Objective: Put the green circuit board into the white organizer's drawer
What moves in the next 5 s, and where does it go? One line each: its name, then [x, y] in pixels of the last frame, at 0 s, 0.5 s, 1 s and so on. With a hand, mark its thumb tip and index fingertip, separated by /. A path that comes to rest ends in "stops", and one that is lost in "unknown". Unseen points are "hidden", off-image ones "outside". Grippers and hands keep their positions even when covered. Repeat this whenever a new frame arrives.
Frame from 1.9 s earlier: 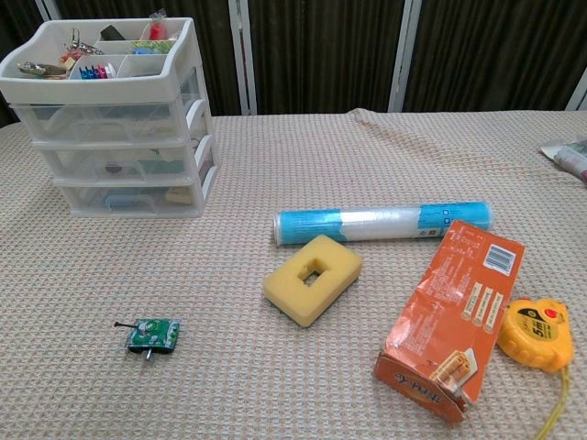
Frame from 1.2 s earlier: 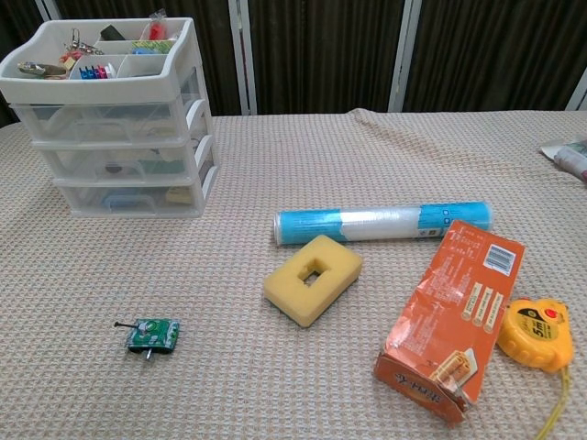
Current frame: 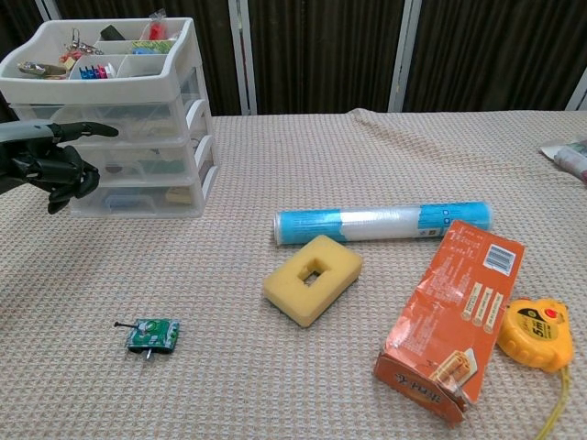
clear plastic drawer: [112, 112] [121, 113] [104, 123] [103, 126] [103, 126] [106, 131] [103, 137] [90, 147] stops
five-fingered robot hand: [51, 211]/[116, 133] [82, 204]/[144, 144] [57, 222]/[129, 170] [5, 213]/[86, 161] [0, 147]/[64, 80] [0, 172]/[66, 134] [0, 186]/[58, 167] [0, 192]/[31, 178] [0, 142]/[46, 109] [0, 160]/[50, 116] [43, 291]/[117, 210]

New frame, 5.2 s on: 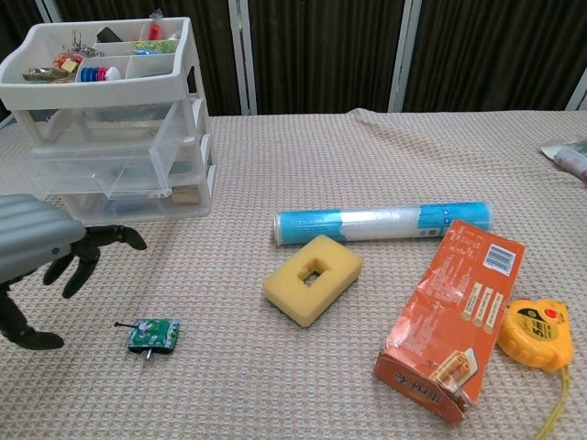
green circuit board: [152, 336] [152, 336] [154, 337] [155, 281] [140, 154] [50, 110] [77, 146] [77, 146] [77, 146] [80, 140] [94, 119]
clear plastic drawer: [88, 150] [88, 150] [88, 150] [88, 150] [88, 150] [88, 150] [88, 150] [88, 150] [88, 150] [90, 143] [100, 121]
five-fingered robot hand: [61, 343]/[144, 247] [111, 356]/[170, 286] [135, 359]/[168, 315] [142, 302]/[170, 263] [125, 175]/[155, 131] [39, 124]/[62, 88] [39, 146]/[81, 76] [0, 170]/[76, 125] [1, 260]/[48, 252] [5, 249]/[85, 235] [13, 218]/[96, 197]

